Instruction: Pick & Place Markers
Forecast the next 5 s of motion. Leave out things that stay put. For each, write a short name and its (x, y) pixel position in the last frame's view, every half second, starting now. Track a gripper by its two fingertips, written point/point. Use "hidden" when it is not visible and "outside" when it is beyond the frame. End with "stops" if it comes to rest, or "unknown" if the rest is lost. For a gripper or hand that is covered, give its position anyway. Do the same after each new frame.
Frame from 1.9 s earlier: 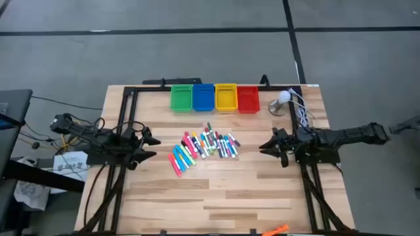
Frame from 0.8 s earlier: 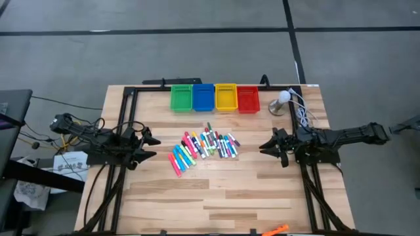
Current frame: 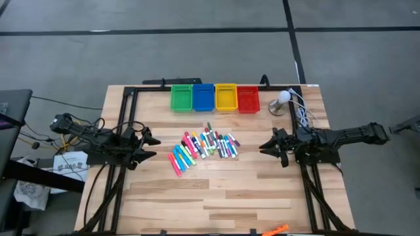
robot's left gripper: (162, 144)/(157, 154) (162, 144)/(157, 154) (162, 144)/(157, 154) (162, 144)/(157, 154) (152, 128)/(147, 138) (149, 123)/(144, 134) (164, 129)/(161, 138) (166, 123)/(167, 134) (170, 131)/(170, 141) (169, 121)/(172, 133) (165, 112)/(170, 123)
robot's right gripper: (260, 152)/(259, 149) (260, 152)/(259, 149) (260, 152)/(259, 149) (260, 152)/(259, 149) (264, 134)/(262, 132) (273, 124)/(271, 122) (264, 132)/(262, 129) (248, 116)/(250, 113) (240, 130)/(242, 128) (236, 142)/(237, 139) (234, 145)/(235, 142)

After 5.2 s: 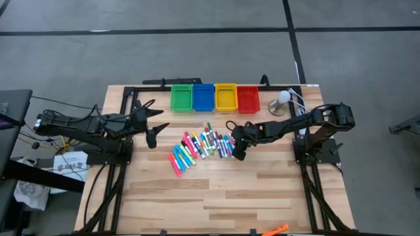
robot's right gripper: (234, 144)/(235, 141) (235, 141)/(236, 138) (235, 141)/(236, 138) (235, 141)/(236, 138) (235, 142)/(237, 139) (235, 142)/(237, 139) (235, 142)/(236, 139) (235, 143)/(238, 137) (236, 145)/(238, 140) (237, 142)/(238, 140) (239, 136)/(240, 135)

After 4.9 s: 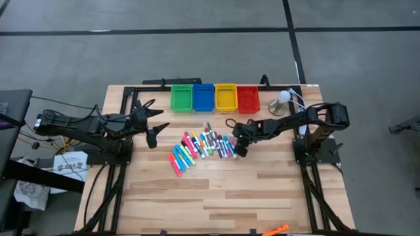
white marker with purple cap: (235, 139) (238, 121) (243, 100) (248, 94) (247, 99) hidden hidden (247, 99) stops
robot's left gripper: (165, 111)/(170, 122) (165, 111)/(170, 122) (166, 112)/(171, 122) (172, 115)/(177, 126) (173, 115)/(178, 125) (173, 115)/(178, 125) (175, 119)/(178, 130) (172, 116)/(175, 127) stops
robot's right gripper: (238, 139)/(239, 137) (238, 125)/(239, 123) (246, 104)/(247, 103) (248, 98)/(250, 97) (247, 99)/(251, 97) (235, 105)/(239, 102) (226, 129)/(228, 125) (232, 139)/(235, 136) (232, 145)/(235, 142) stops

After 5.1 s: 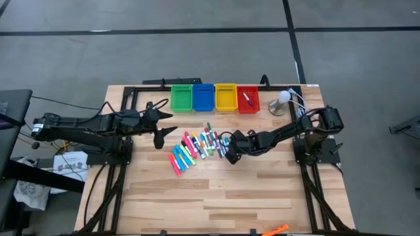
white marker with magenta cap: hidden hidden hidden hidden (229, 127) (238, 96) (242, 96) (245, 100) (248, 105) hidden hidden
robot's left gripper: (174, 116)/(177, 127) (174, 116)/(177, 127) (174, 116)/(177, 127) (174, 116)/(177, 127) (174, 116)/(178, 127) (174, 116)/(178, 127) (174, 116)/(178, 127) (179, 128)/(180, 138) stops
robot's right gripper: (233, 147)/(236, 144) (234, 146)/(237, 143) (235, 145)/(236, 144) (236, 142)/(237, 141) (234, 126)/(235, 125) (245, 101)/(246, 100) (247, 97)/(249, 95) (245, 98)/(248, 96) (242, 101)/(245, 99) (231, 119)/(234, 116) (225, 129)/(228, 126)

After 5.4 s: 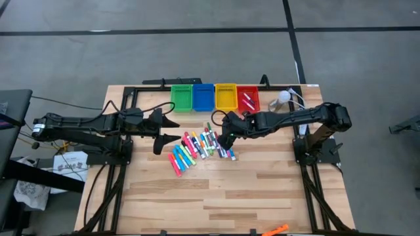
robot's right gripper: (225, 130)/(228, 127) (225, 131)/(228, 128) (220, 138)/(223, 135) (219, 148)/(222, 145) (219, 153)/(222, 150) (222, 149)/(225, 147) (223, 148)/(226, 147) stops

